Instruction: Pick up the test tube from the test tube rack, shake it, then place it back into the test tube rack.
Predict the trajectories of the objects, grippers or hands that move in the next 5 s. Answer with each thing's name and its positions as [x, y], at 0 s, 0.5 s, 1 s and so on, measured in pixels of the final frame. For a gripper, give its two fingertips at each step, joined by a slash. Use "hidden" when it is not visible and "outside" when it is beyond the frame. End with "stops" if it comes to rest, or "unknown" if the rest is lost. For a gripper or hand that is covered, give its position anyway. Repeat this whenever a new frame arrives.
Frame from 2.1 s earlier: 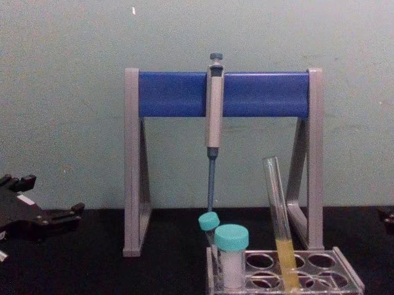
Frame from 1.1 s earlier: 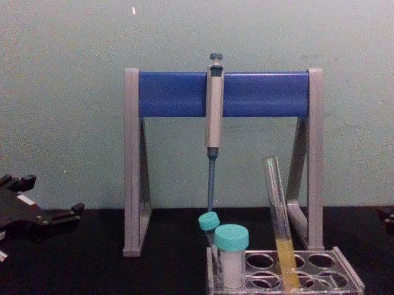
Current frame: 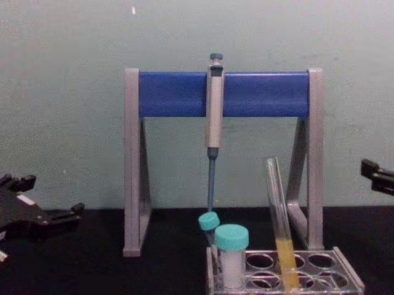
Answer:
glass test tube with yellow liquid: [281, 229] [281, 229] [281, 229] [281, 229] [281, 229] [281, 229] [283, 229] [284, 228] [290, 213] [302, 178] [313, 143]
robot's right gripper: [368, 166]/outside [298, 157]/[338, 132] [259, 180]/[296, 157] [250, 196]/[287, 176] [251, 198]/[288, 178] [251, 197]/[286, 178] [260, 192]/[277, 183] [266, 190]/[275, 185] [267, 187]/[276, 183] [276, 154]/[285, 150] [301, 101]/[311, 98]

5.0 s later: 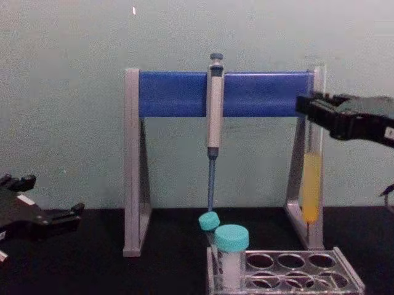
glass test tube with yellow liquid: [313, 143] [319, 130] [284, 136] [336, 166] [341, 133] [309, 128] [312, 141] [350, 149] [308, 126] [287, 143] [352, 163]
robot's right gripper: [301, 101]/[311, 98] [308, 89]/[319, 86] [274, 89]/[283, 87] [316, 114]/[323, 111] [335, 95]/[345, 88] [297, 79]/[307, 76] [305, 94]/[311, 94] [333, 104]/[342, 100] [297, 84]/[307, 79] [276, 90]/[283, 88] [334, 113]/[340, 108]

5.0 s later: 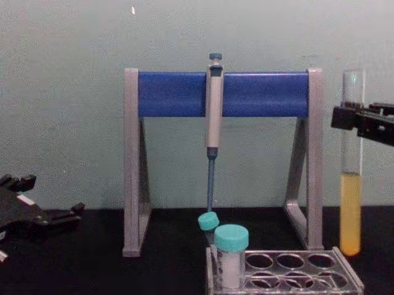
glass test tube with yellow liquid: [352, 163] [331, 142] [297, 139] [299, 151] [299, 163] [295, 174] [293, 186] [290, 199] [288, 211] [286, 219] [285, 225]
robot's right gripper: [334, 113]/[340, 108] [320, 104]/[329, 97] [281, 90]/[289, 86] [297, 101]/[304, 97] [287, 118]/[294, 113] [283, 130]/[291, 125] [281, 144]/[289, 140] [279, 157]/[286, 152] [274, 167]/[281, 163] [270, 178]/[277, 173] [269, 187]/[276, 182]

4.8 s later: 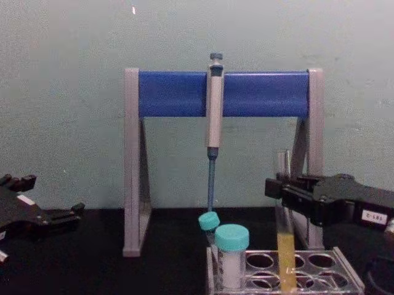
robot's right gripper: [269, 184]/[276, 179] [269, 191]/[276, 186] [268, 193]/[275, 187] [268, 192]/[275, 187] [261, 196]/[278, 183] [256, 201]/[285, 179] [257, 181]/[287, 161] [320, 119]/[368, 107] [336, 193]/[385, 180] [336, 205]/[385, 191] [336, 204]/[385, 190]

